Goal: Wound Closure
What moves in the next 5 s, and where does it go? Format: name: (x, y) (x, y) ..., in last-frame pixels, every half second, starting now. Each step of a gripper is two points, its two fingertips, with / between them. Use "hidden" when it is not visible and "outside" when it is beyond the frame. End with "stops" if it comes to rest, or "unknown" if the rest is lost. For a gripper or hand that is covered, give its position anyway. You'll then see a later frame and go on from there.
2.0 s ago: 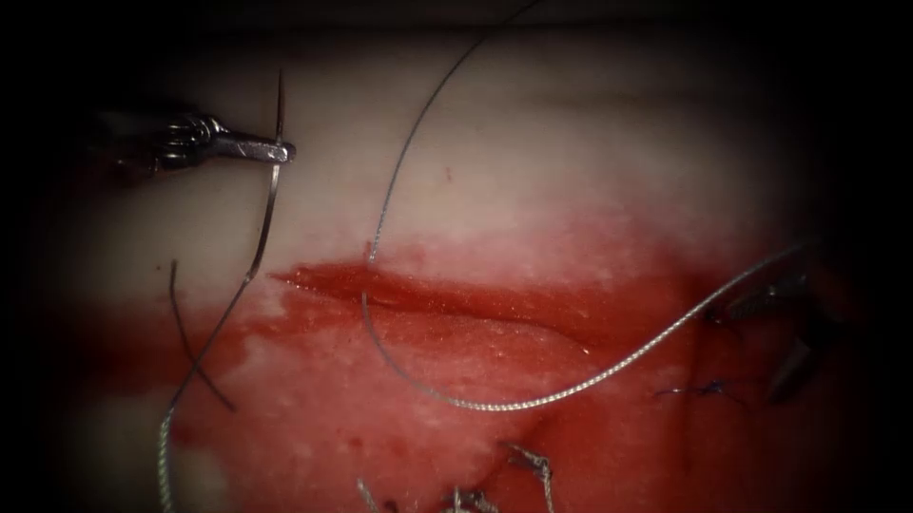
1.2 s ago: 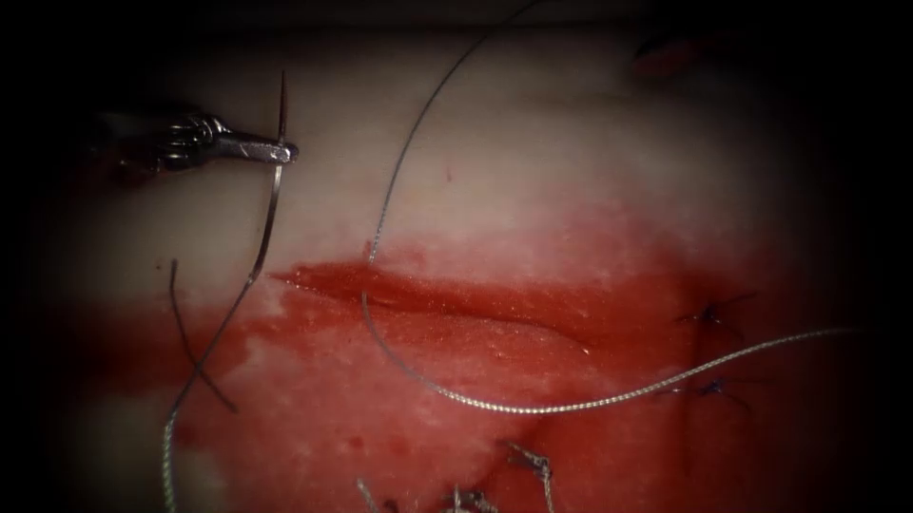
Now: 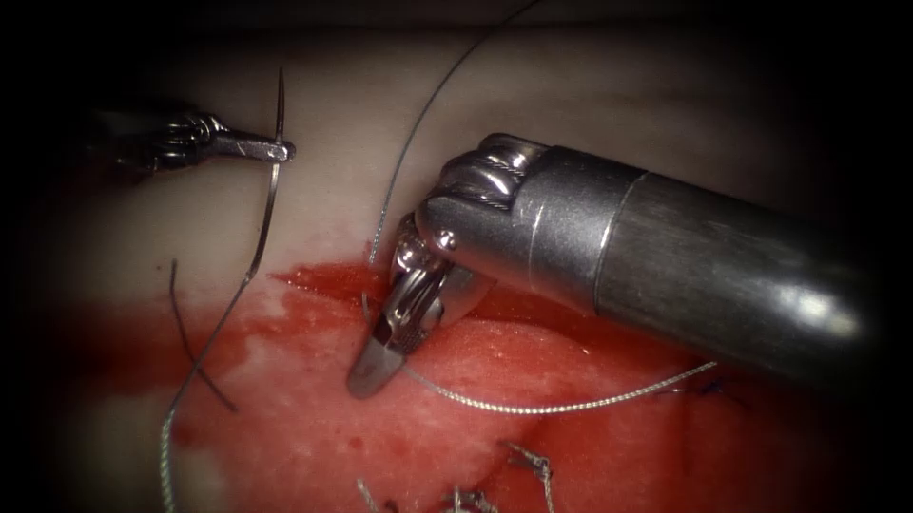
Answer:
curved suture needle: (274, 174) (275, 175) (276, 176) (278, 176) (280, 177) (278, 176) (277, 175) (277, 176) (279, 178) (290, 185) (317, 200)
long braided suture thread: (542, 410) (562, 391) (572, 396) (575, 417) (578, 437) (578, 435) (582, 422) (596, 398) (621, 361) (601, 359) (499, 432)
left gripper: (294, 148)/(292, 155) (295, 148)/(293, 155) (296, 149)/(295, 156) (298, 149)/(297, 156) (300, 150)/(298, 157) (298, 150)/(296, 157) (296, 150)/(294, 157) (296, 150)/(295, 157) (297, 152)/(296, 159) (308, 148)/(306, 156) (331, 135)/(330, 148)
right gripper: (355, 393)/(415, 342) (459, 381)/(483, 364) (559, 352)/(569, 352) (657, 311)/(666, 315) (755, 271)/(763, 279) (466, 322)/(507, 300) (369, 342)/(397, 326) (407, 333)/(416, 329) (531, 336)/(540, 334) (653, 317)/(661, 319) (586, 227)/(592, 232)

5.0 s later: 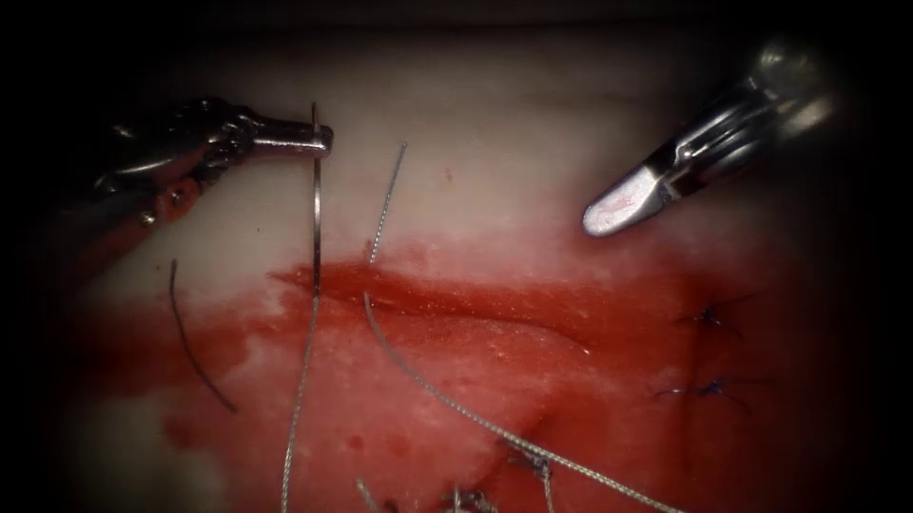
curved suture needle: (317, 200) (307, 162) (297, 125) (281, 110) (270, 98) (267, 104) (278, 95) (371, 124) (464, 152) (416, 154) (387, 156)
long braided suture thread: (499, 432) (496, 428) (494, 425) (495, 421) (498, 419) (506, 410) (506, 408) (527, 386) (547, 364) (523, 347) (520, 348)
left gripper: (331, 135)/(330, 148) (306, 104)/(307, 114) (281, 73)/(285, 80) (267, 65)/(271, 72) (258, 60)/(262, 67) (260, 56)/(265, 63) (287, 64)/(291, 71) (292, 91)/(295, 104) (297, 119)/(299, 137) (343, 179)/(343, 200) (368, 210)/(366, 225)
right gripper: (586, 227)/(592, 232) (438, 209)/(457, 237) (290, 191)/(322, 241) (304, 144)/(319, 204) (314, 95)/(318, 161) (325, 111)/(322, 127) (331, 103)/(328, 115) (417, 103)/(416, 100) (503, 103)/(503, 84) (457, 96)/(459, 69) (419, 106)/(420, 78)

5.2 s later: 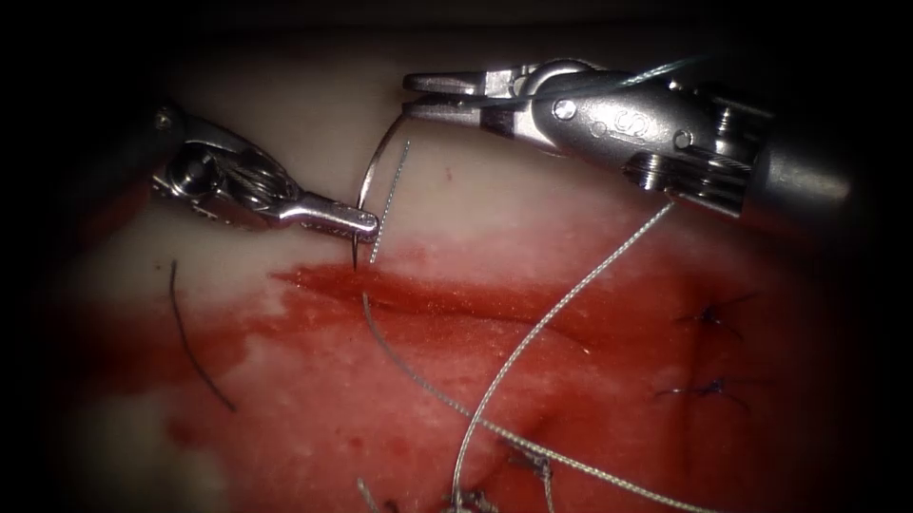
curved suture needle: (375, 157) (371, 137) (374, 121) (386, 126) (399, 132) (404, 134) (404, 133) (405, 134) (416, 150) (422, 177) (407, 195)
long braided suture thread: (519, 349) (506, 355) (492, 356) (477, 361) (462, 366) (454, 368) (452, 368) (452, 368) (458, 368) (460, 368) (449, 368)
left gripper: (378, 222)/(375, 235) (385, 209)/(382, 219) (394, 190)/(395, 209) (400, 200)/(404, 220) (407, 210)/(413, 230) (410, 214)/(417, 233) (410, 212)/(416, 231) (407, 206)/(417, 239) (362, 196)/(370, 229) (313, 256)/(308, 264) (344, 310)/(339, 319)
right gripper: (404, 110)/(405, 81) (404, 123)/(435, 31) (424, 131)/(449, 66) (409, 120)/(429, 60) (394, 110)/(409, 54) (384, 95)/(394, 53) (382, 83)/(389, 56) (387, 80)/(392, 59) (399, 85)/(403, 69) (405, 103)/(409, 86) (386, 120)/(391, 101)

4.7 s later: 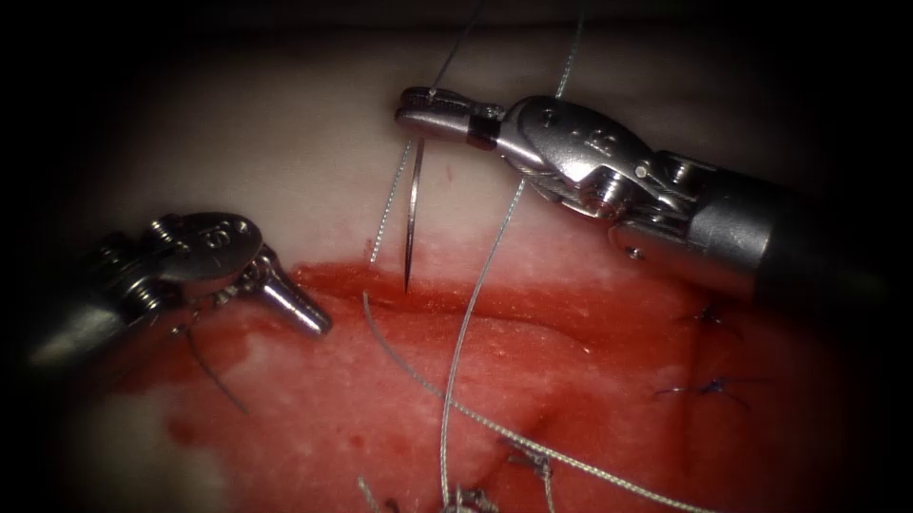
curved suture needle: (415, 188) (402, 200) (415, 189) (395, 189) (364, 192) (342, 207) (341, 235) (348, 245) stops
long braided suture thread: (454, 368) (447, 368) (451, 368) (443, 357) (431, 342) (419, 342) (411, 335) (414, 335) (407, 335) stops
left gripper: (328, 323)/(321, 333) (355, 301)/(351, 309) (361, 293)/(357, 301) (353, 293)/(348, 300) (341, 296)/(335, 302) (342, 312)/(335, 318) (328, 316)/(320, 322) (332, 313)/(324, 319) (338, 312)/(330, 318) (332, 312)/(324, 318) (330, 312)/(321, 318)
right gripper: (397, 114)/(401, 97) (379, 124)/(385, 104) (391, 113)/(395, 92) (365, 115)/(370, 92) (325, 123)/(331, 97) (301, 130)/(305, 104) (292, 164)/(294, 137) (298, 181)/(297, 154) (294, 178)/(295, 150) (300, 171)/(302, 145) (301, 180)/(304, 154)

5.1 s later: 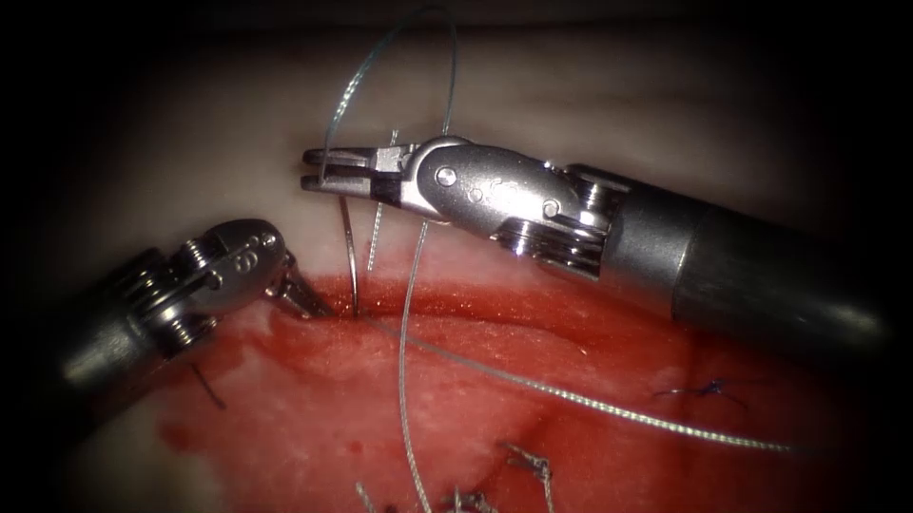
long braided suture thread: (402, 335) (407, 339) (405, 335) (403, 331) (401, 329) (401, 333) (401, 337) (400, 335) (398, 329) (397, 323) (390, 313)
right gripper: (301, 182)/(304, 157) (304, 190)/(305, 164) (303, 184)/(305, 159) (303, 179)/(305, 154) (302, 177)/(305, 151) (300, 186)/(303, 159) (298, 195)/(300, 168) (303, 191)/(306, 165) (312, 179)/(318, 156) (322, 166)/(329, 147) (325, 160)/(333, 143)

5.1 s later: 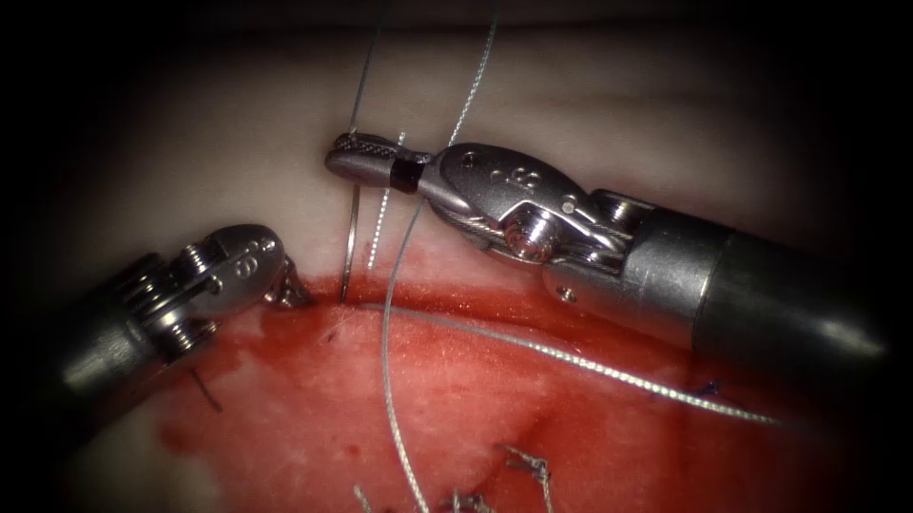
curved suture needle: (352, 235) (354, 238) (356, 248) (358, 266) (362, 264) (362, 262) (361, 264) (362, 234) (362, 204) (311, 145) (268, 103)
long braided suture thread: (388, 311) (390, 309) (394, 314) (404, 321) (428, 295) (448, 291) (455, 292) (456, 281) (456, 271) (526, 255) (593, 258)
left gripper: (314, 305)/(305, 311) (315, 304)/(306, 311) (319, 308)/(310, 314) (321, 309)/(313, 314) (302, 269)/(294, 282) (292, 268)/(281, 282) (344, 239)/(294, 308) (358, 208)/(332, 247) (372, 177)/(371, 187) (293, 59)/(301, 80) (237, 20)/(244, 36)
right gripper: (325, 160)/(334, 143) (326, 162)/(334, 144) (329, 180)/(336, 163) (334, 213)/(342, 204) (344, 218)/(349, 227) (345, 227)/(351, 241) (344, 231)/(351, 249) (355, 218)/(372, 215) (365, 205)/(392, 181) (375, 157)/(411, 119) (378, 141)/(418, 91)

